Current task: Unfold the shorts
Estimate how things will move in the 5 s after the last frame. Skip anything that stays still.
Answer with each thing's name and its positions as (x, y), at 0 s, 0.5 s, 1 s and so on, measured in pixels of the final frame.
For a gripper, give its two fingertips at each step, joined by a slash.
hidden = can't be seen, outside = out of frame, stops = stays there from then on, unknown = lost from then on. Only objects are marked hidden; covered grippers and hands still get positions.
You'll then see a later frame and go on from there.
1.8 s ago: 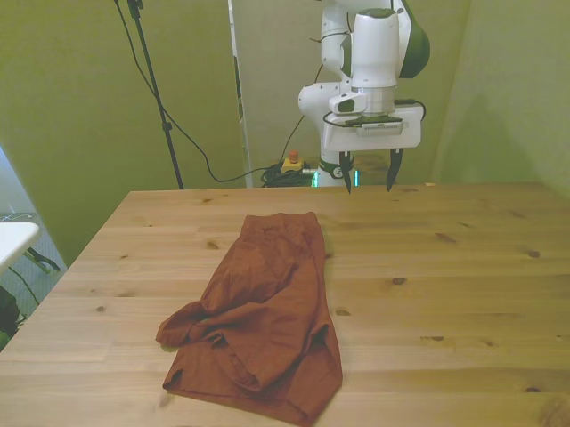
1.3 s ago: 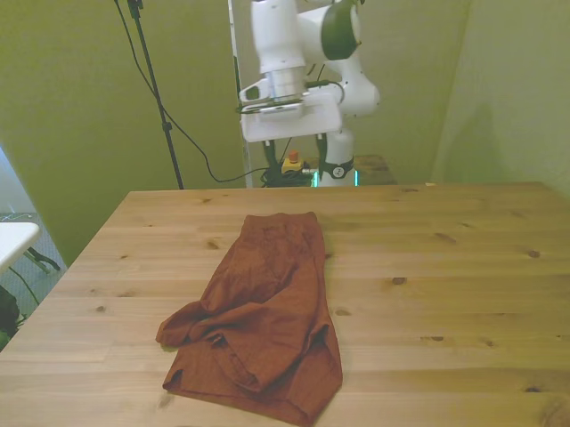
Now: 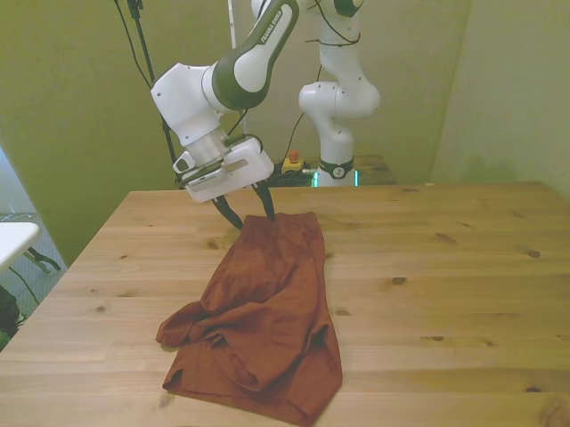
rust-red shorts: (264, 323) (264, 323) (264, 323) (266, 318) (272, 316) (278, 313) (281, 312) stops
gripper: (243, 227)/(271, 219) (250, 226)/(269, 221) (256, 225)/(263, 222) (282, 210)/(283, 210) (336, 198)/(336, 198) (372, 205)/(372, 205) (391, 215)/(402, 211) (388, 219)/(415, 212) (314, 235)/(358, 239) (231, 243)/(253, 260) (219, 262)/(241, 281)

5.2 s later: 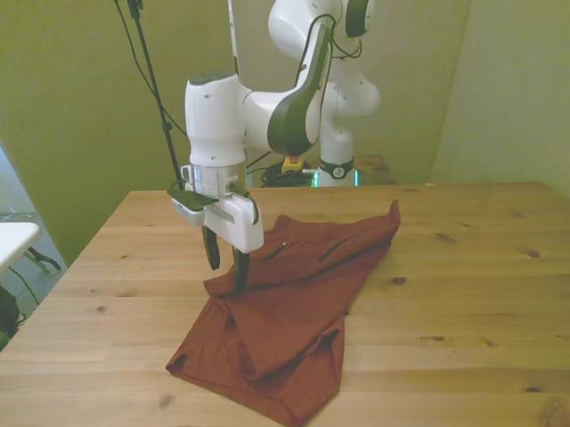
rust-red shorts: (284, 310) (284, 310) (284, 310) (285, 311) (288, 311) (291, 312) (298, 313) (316, 319) (333, 326) (343, 329) (345, 329)
gripper: (216, 266)/(237, 285) (221, 274)/(243, 291) (228, 278)/(239, 286) (234, 280)/(236, 282) (267, 280)/(267, 280) (336, 293)/(336, 293) (380, 320)/(380, 320) (434, 343)/(434, 343) (477, 360)/(477, 360) (499, 371)/(499, 371) (498, 370)/(512, 370)

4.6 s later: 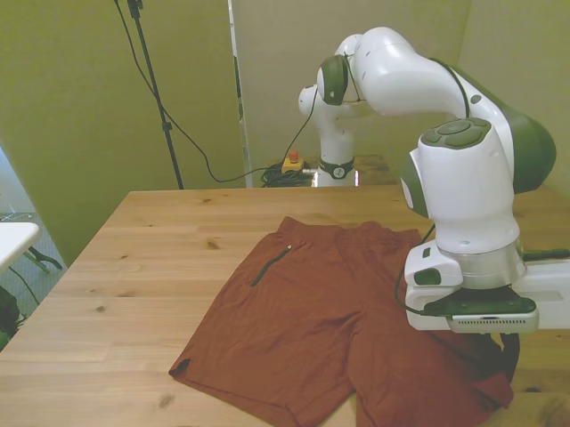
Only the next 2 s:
gripper: (498, 372)/(498, 372) (484, 372)/(504, 373) (439, 311)/(481, 322) (416, 259)/(464, 268) (388, 209)/(426, 215)

